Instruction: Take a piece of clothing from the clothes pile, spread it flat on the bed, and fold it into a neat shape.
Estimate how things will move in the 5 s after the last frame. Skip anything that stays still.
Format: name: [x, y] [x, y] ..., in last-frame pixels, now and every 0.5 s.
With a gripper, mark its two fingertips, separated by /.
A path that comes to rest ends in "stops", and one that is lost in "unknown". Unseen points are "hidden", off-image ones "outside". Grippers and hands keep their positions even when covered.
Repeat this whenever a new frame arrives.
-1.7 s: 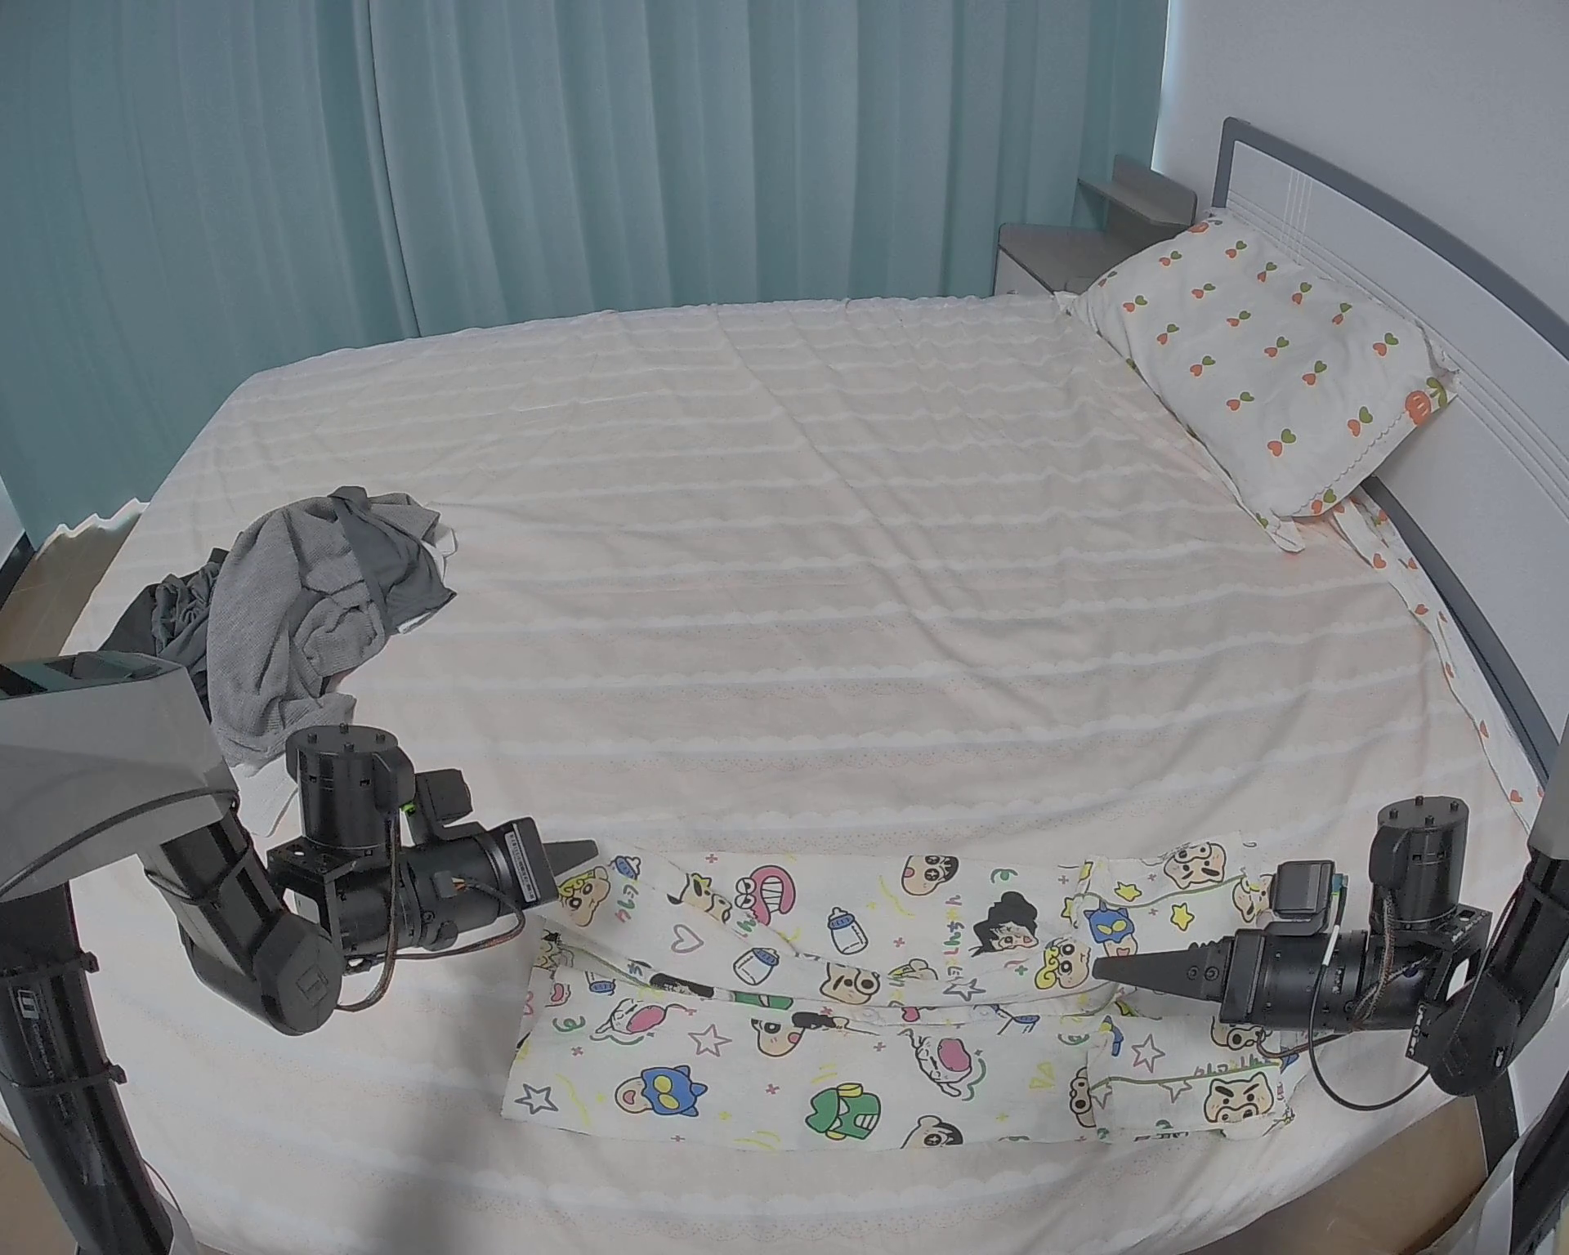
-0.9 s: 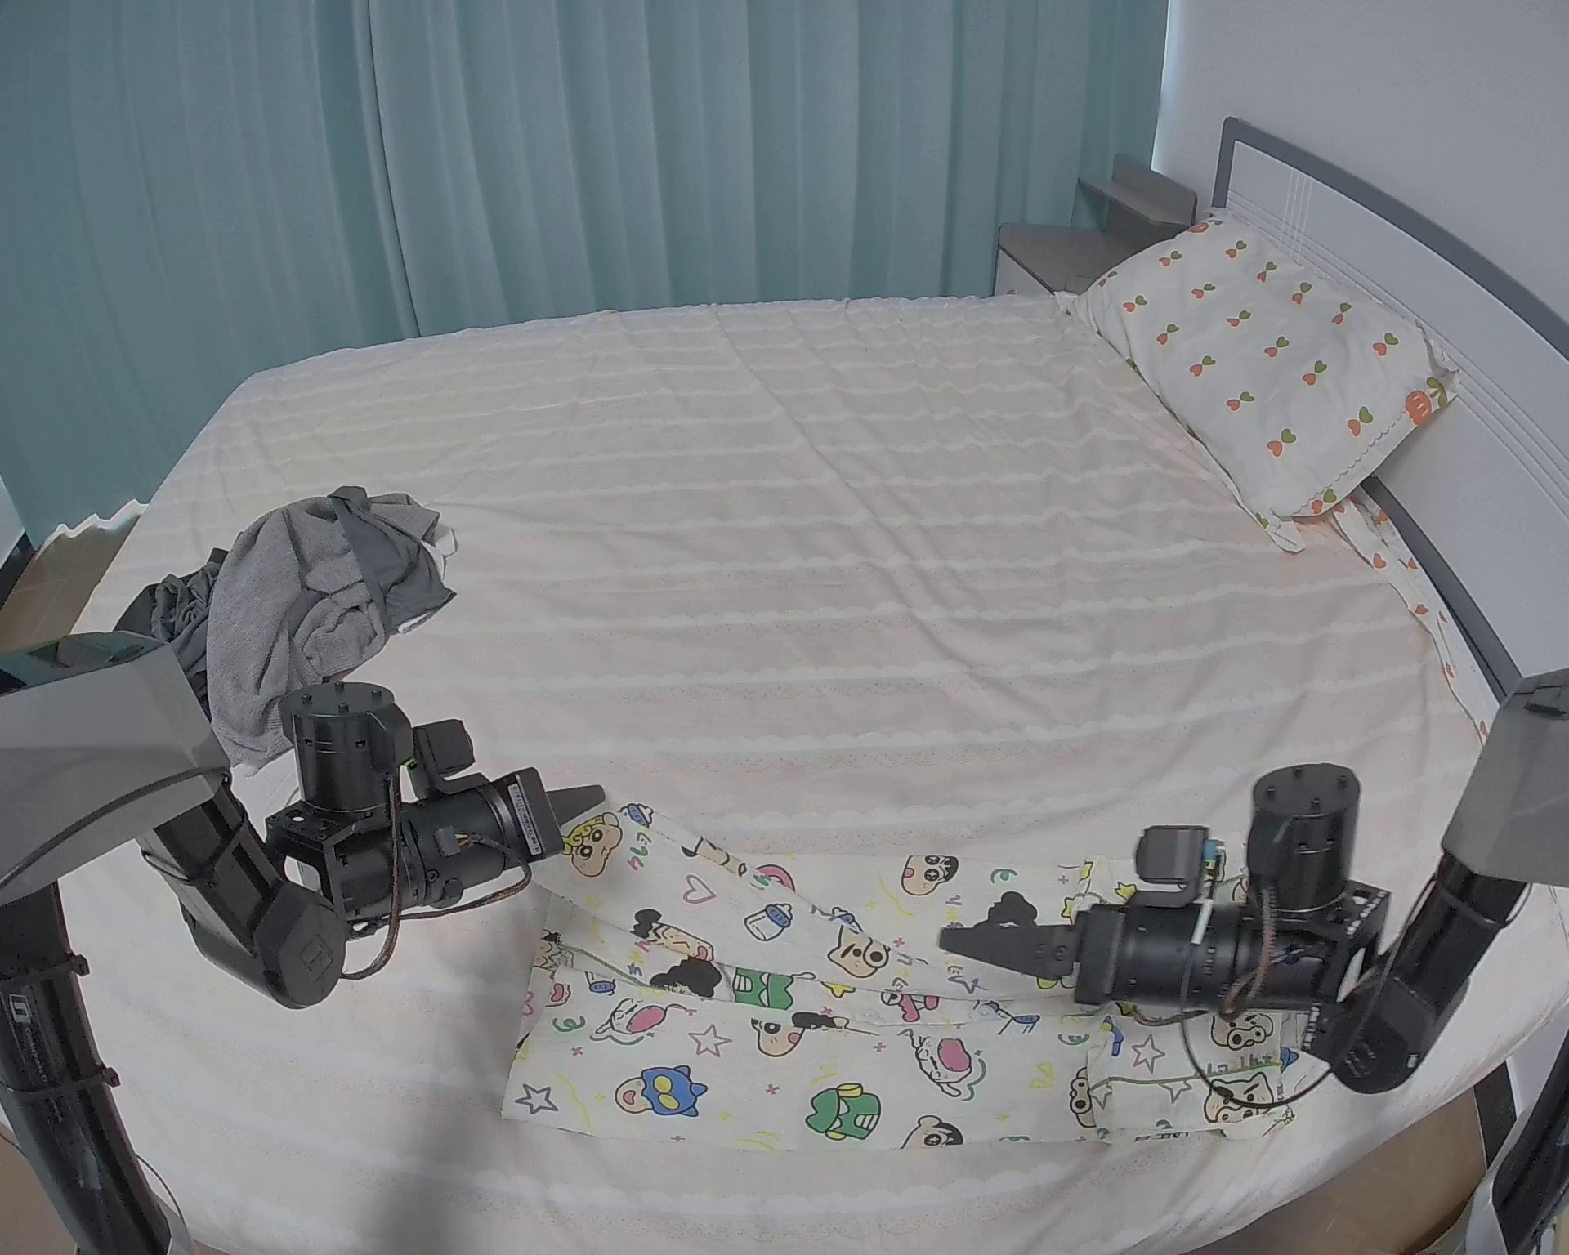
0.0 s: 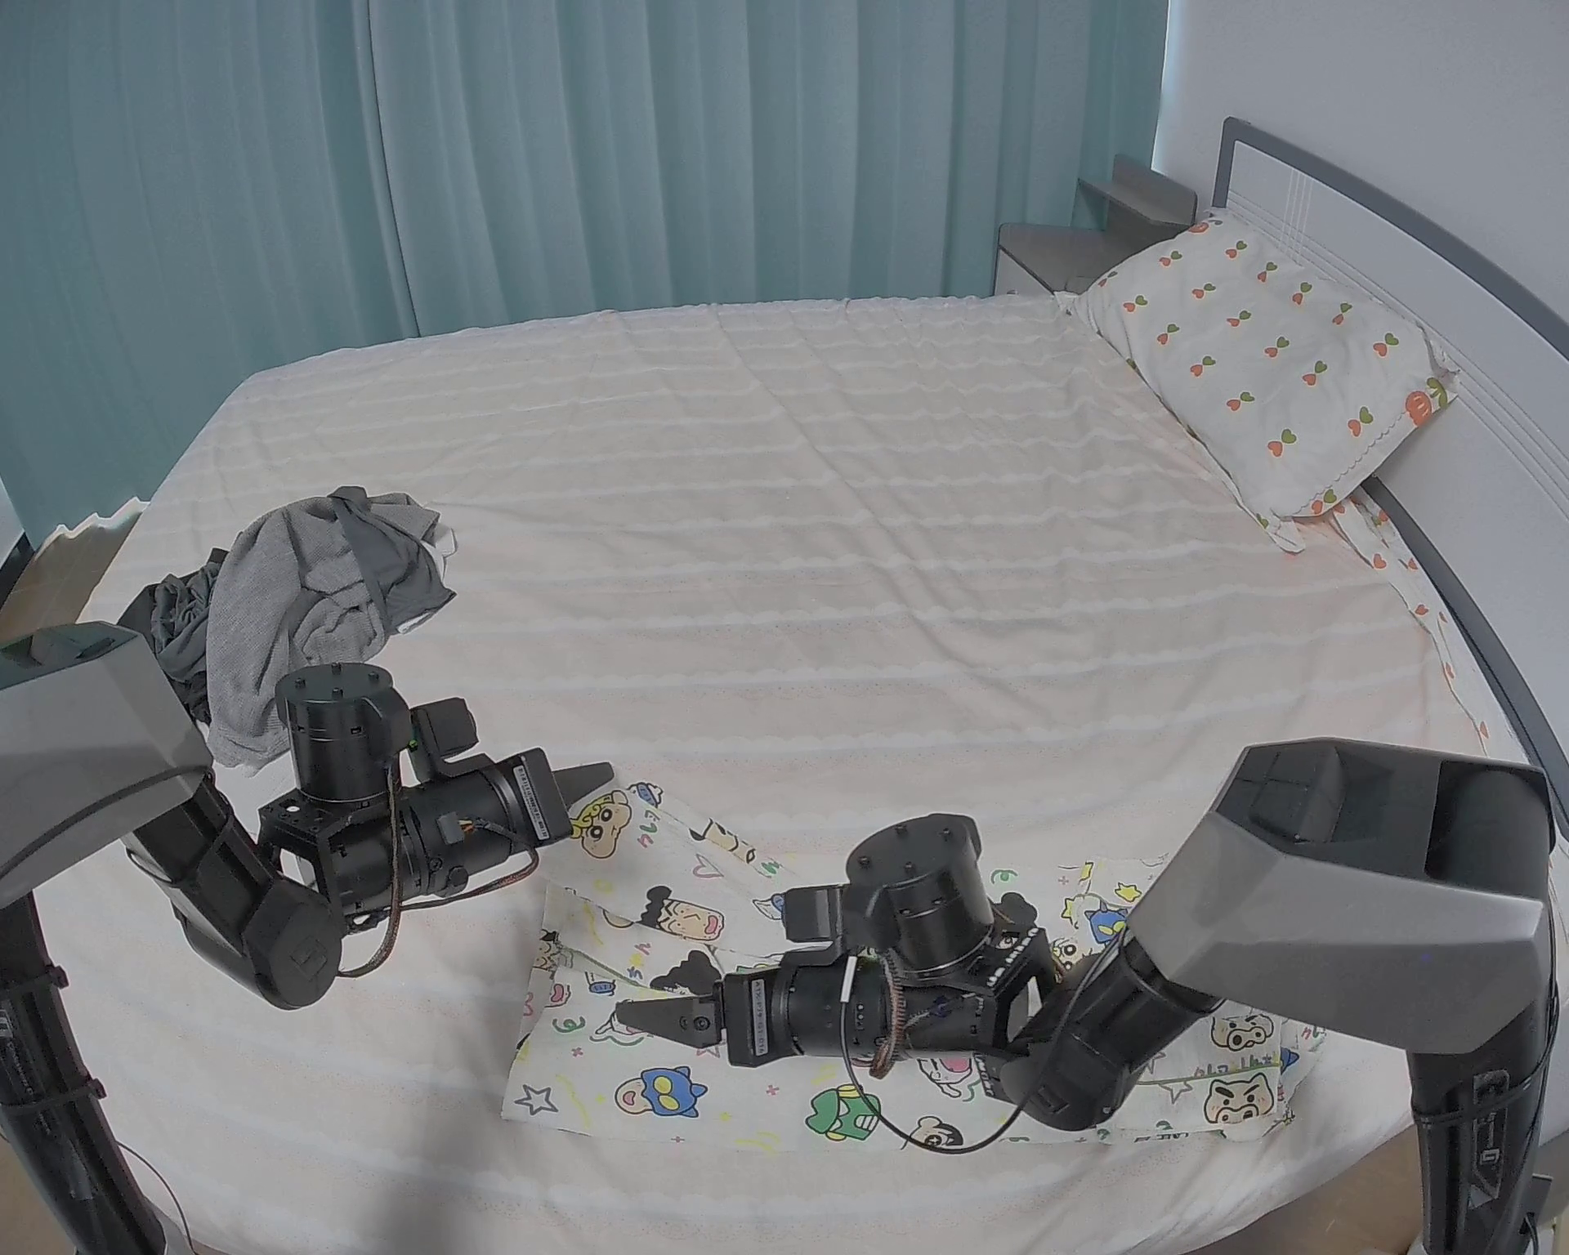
robot's left gripper: [605, 771]/[608, 770] [609, 763]/[612, 762] [601, 766]/[605, 765] [598, 775]/[601, 774] [593, 776]/[596, 775] [567, 816]/[571, 816] [564, 860]/[567, 860] [549, 931]/[552, 932] [546, 982]/[549, 984] [542, 989]/[545, 990] [482, 946]/[564, 953]
robot's right gripper: [621, 1007]/[722, 990] [596, 936]/[702, 921] [604, 932]/[704, 909] [603, 913]/[703, 889] [628, 979]/[726, 951] [773, 963]/[854, 953] [969, 891]/[1020, 905] [1075, 866]/[1110, 892] [1124, 879]/[1149, 909] [1145, 894]/[1168, 928] [1168, 851]/[1193, 892]

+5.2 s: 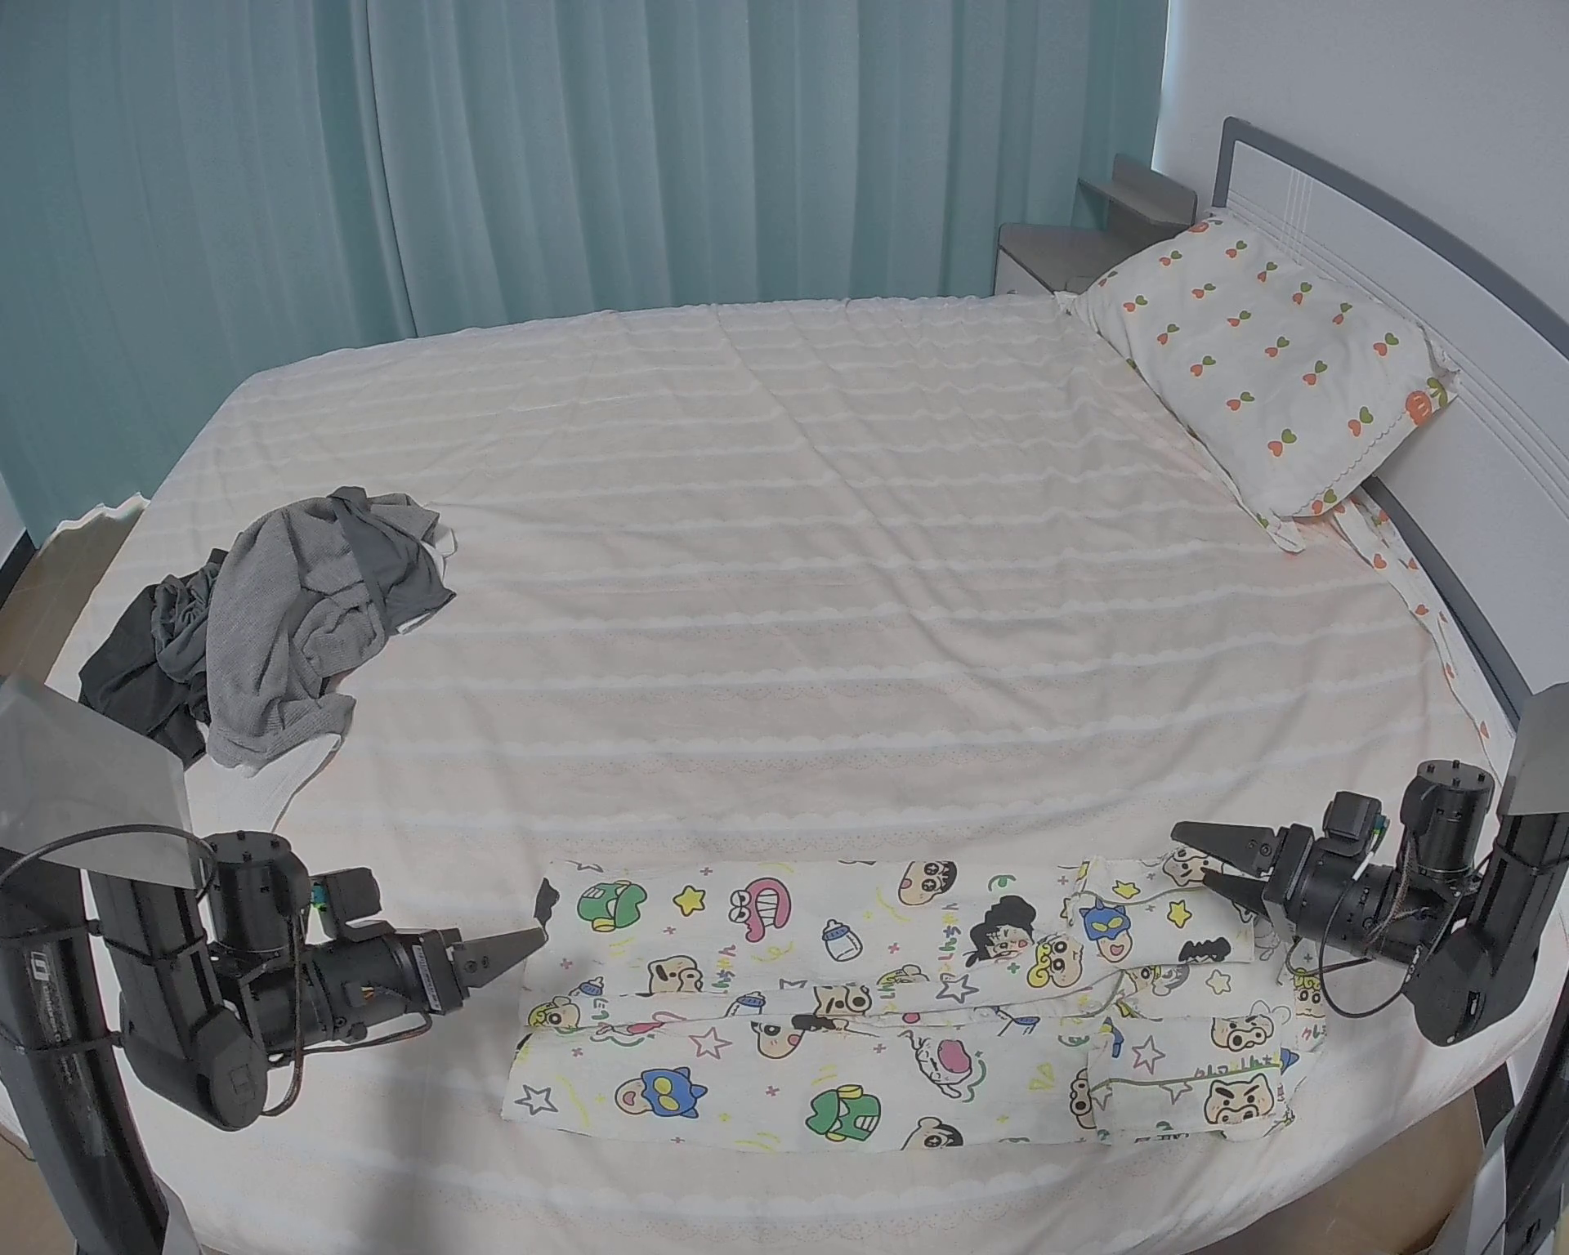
robot's left gripper: [450, 934]/[529, 931] [425, 957]/[502, 947] [429, 969]/[506, 959] [427, 965]/[505, 955] [427, 969]/[506, 960] [437, 971]/[517, 963] [453, 959]/[535, 951] [497, 1002]/[588, 994] [538, 977]/[635, 971] [549, 1001]/[648, 996] [587, 1030]/[592, 1030]
robot's right gripper: [1178, 832]/[1210, 880] [1212, 883]/[1253, 928] [1210, 917]/[1260, 947] [1213, 936]/[1224, 942] [1233, 950]/[1236, 952] [1254, 971]/[1256, 972] [1250, 994]/[1253, 995] [1245, 961]/[1295, 987] [1291, 904]/[1332, 943] stops

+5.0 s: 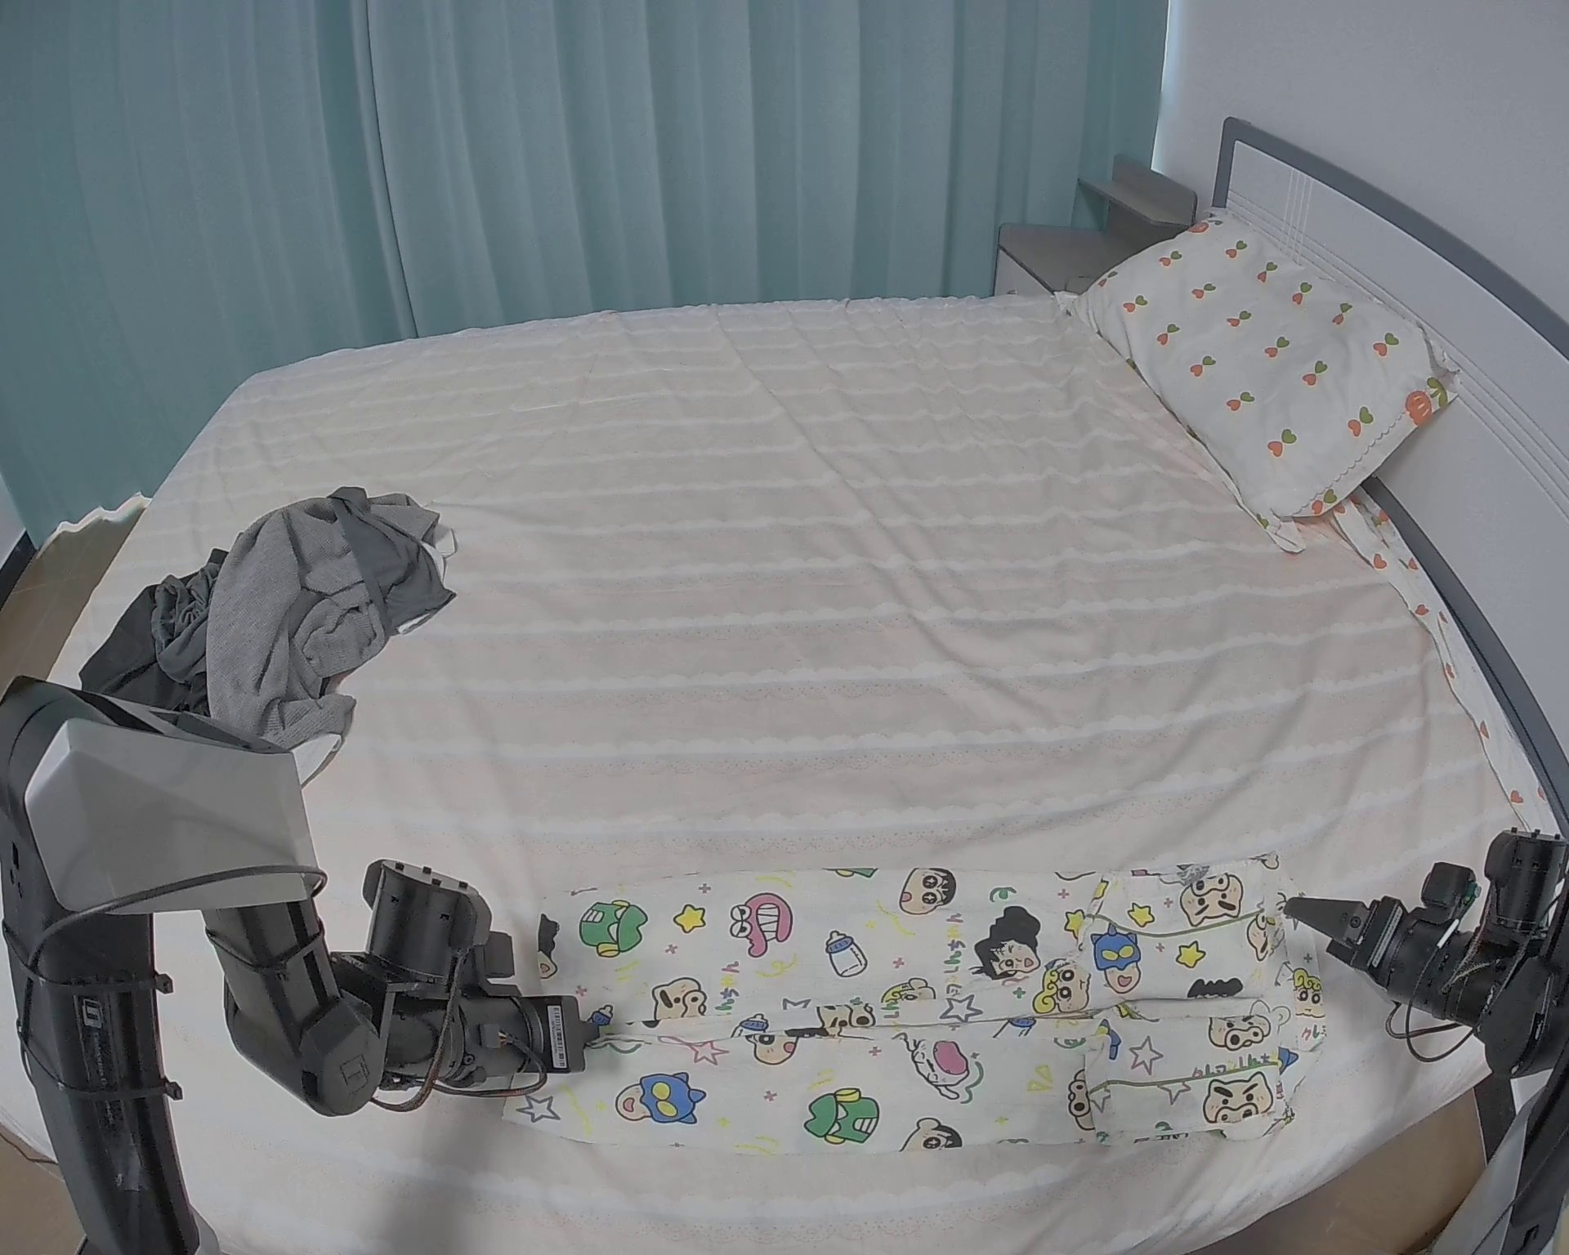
white cartoon-print garment: [919, 1007] [854, 1006] [789, 1004] [745, 1002] [731, 1001] [717, 1000] [758, 999] [789, 998] stops
robot's left gripper: [587, 1030]/[592, 1030] [529, 1003]/[534, 1002] [434, 954]/[438, 952] [281, 904]/[284, 901] [281, 884]/[284, 880] [470, 876]/[476, 874] [782, 902]/[790, 901] [869, 925]/[877, 924] [817, 952]/[965, 927] [829, 896]/[989, 861] [709, 963]/[861, 938]

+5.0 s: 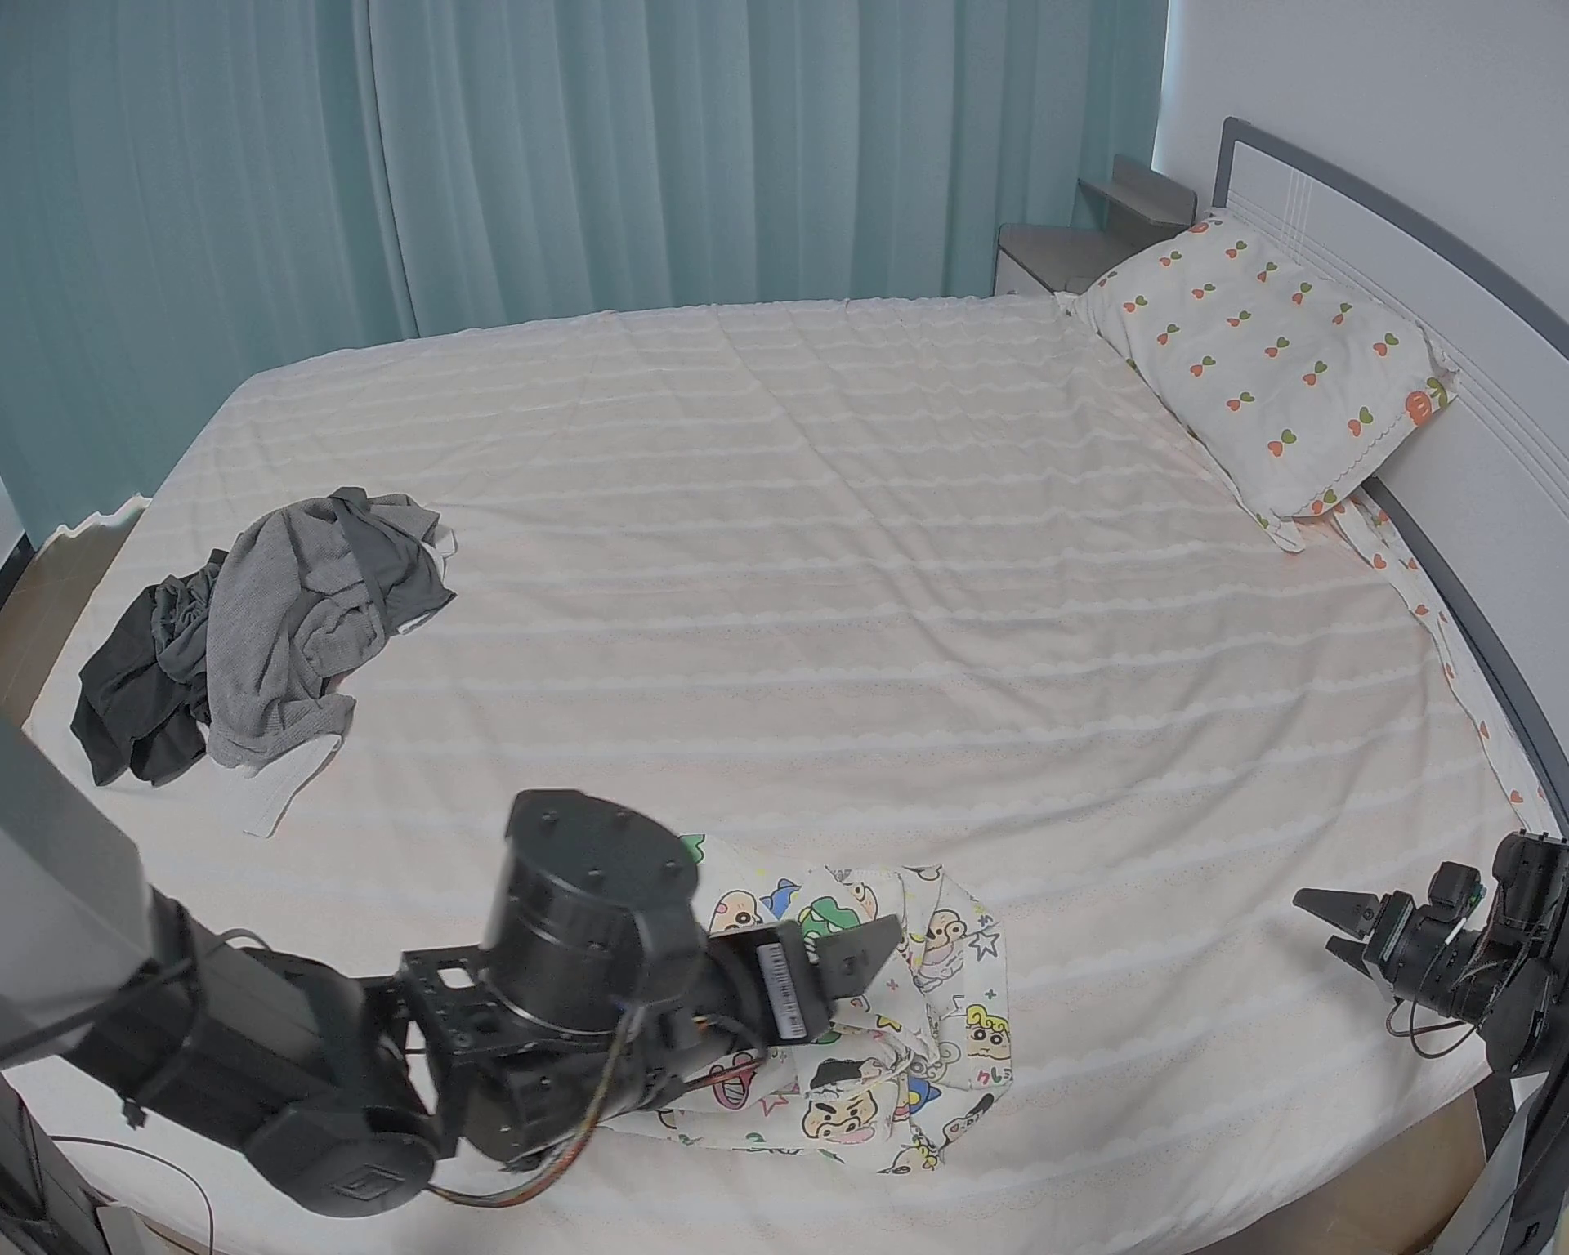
white cartoon-print garment: [789, 998] [788, 979] [787, 949] [795, 946] [840, 948] [924, 951] stops
robot's left gripper: [709, 963]/[861, 938] [588, 1013]/[723, 975] [543, 1003]/[658, 947] [524, 984]/[633, 921] [516, 978]/[623, 912] stops
robot's right gripper: [1300, 898]/[1331, 944] [1204, 895]/[1248, 929] [1016, 838]/[1083, 862] [969, 829]/[1040, 849] [925, 829]/[1007, 849] [794, 903]/[897, 931] [866, 929]/[965, 982] [847, 908]/[937, 977] [873, 891]/[960, 961] [938, 923]/[942, 926] [1028, 832]/[1031, 836]

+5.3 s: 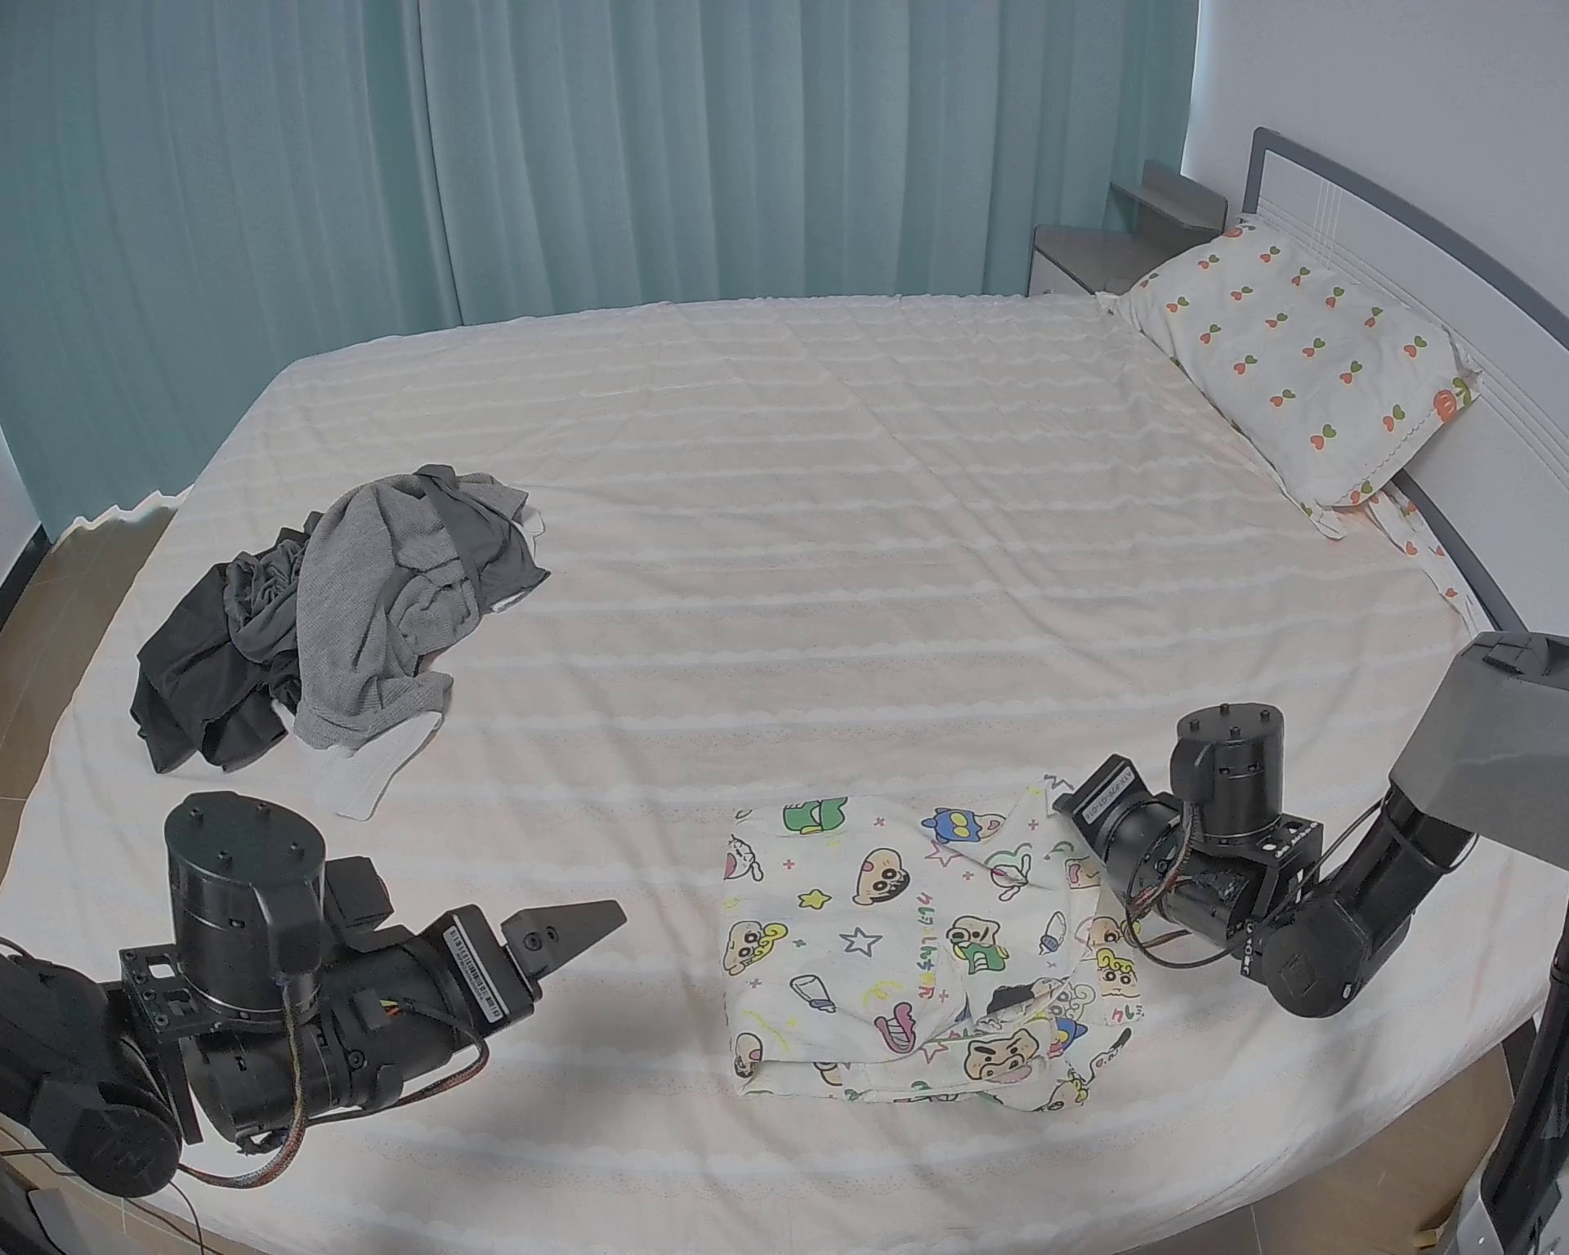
robot's left gripper: [508, 982]/[614, 917] [509, 985]/[615, 921] [510, 987]/[617, 923] [510, 989]/[617, 925] [511, 991]/[619, 927] [511, 991]/[619, 927] [511, 991]/[619, 928] [513, 994]/[621, 931] [516, 999]/[625, 937] [523, 1010]/[633, 950] [595, 983]/[717, 944]
robot's right gripper: [1063, 799]/[1065, 802] [1083, 802]/[1086, 805] [1089, 793]/[1096, 804] [1100, 790]/[1148, 875] [1073, 919]/[1127, 987] [1045, 964]/[1079, 997] [1085, 1002]/[1088, 1005] [1126, 1016]/[1129, 1018] [1136, 1033]/[1139, 1035] [1111, 1034]/[1167, 1062] [1140, 954]/[1201, 988]

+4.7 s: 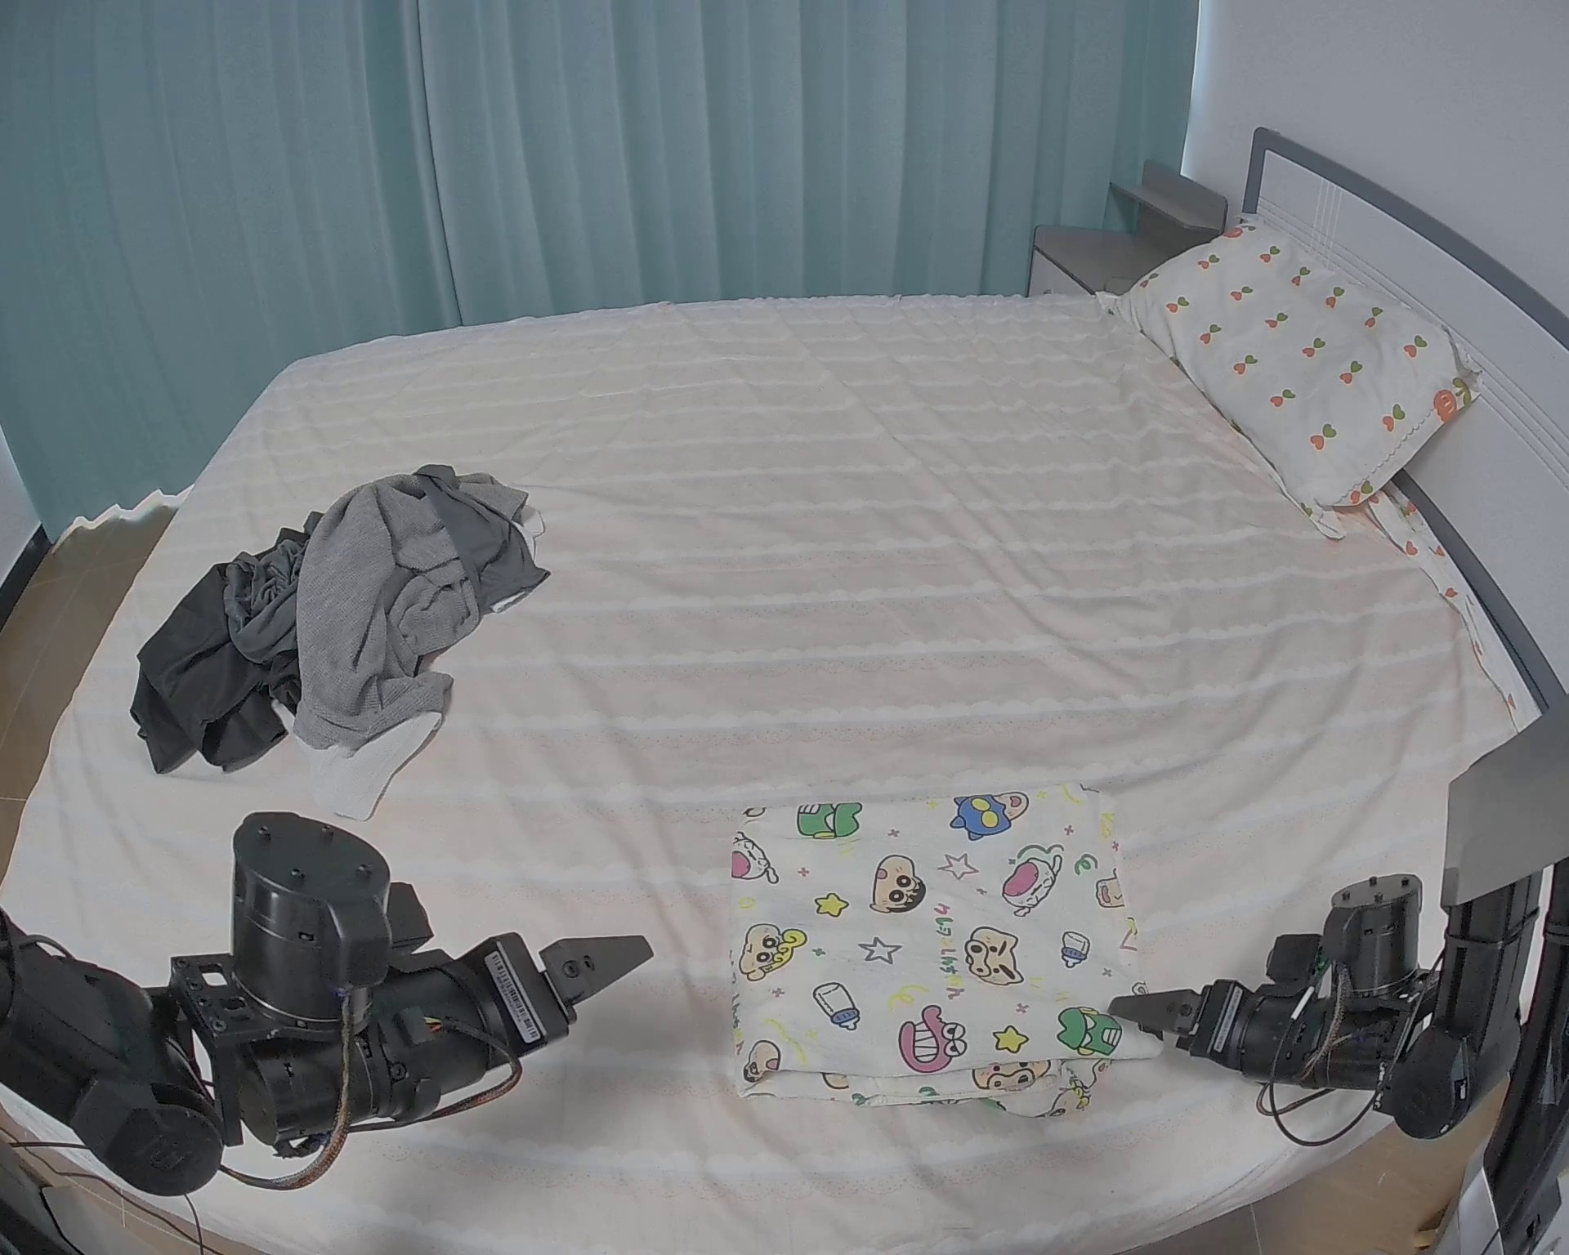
white cartoon-print garment: [939, 946] [939, 946] [939, 946] [939, 946] [937, 946] [930, 953] [922, 963] [917, 944] [900, 949] [879, 964] [864, 982]
robot's left gripper: [534, 1009]/[646, 950] [626, 980]/[747, 965] [690, 981]/[796, 970] [742, 983]/[844, 963] [772, 974]/[862, 950] [813, 973]/[819, 971] [797, 982]/[805, 980] [788, 942]/[796, 940] [771, 946]/[779, 943] [748, 971]/[756, 969] [726, 984]/[734, 982]
robot's right gripper: [1120, 1003]/[1185, 1037] [1125, 926]/[1186, 963] [1089, 911]/[1146, 949] [1051, 922]/[1108, 956] [1006, 930]/[1058, 959] [1020, 940]/[1024, 942] [1015, 940]/[1019, 942] [1008, 917]/[1013, 919] [993, 920]/[997, 922] [963, 929]/[968, 931] [953, 953]/[958, 954]

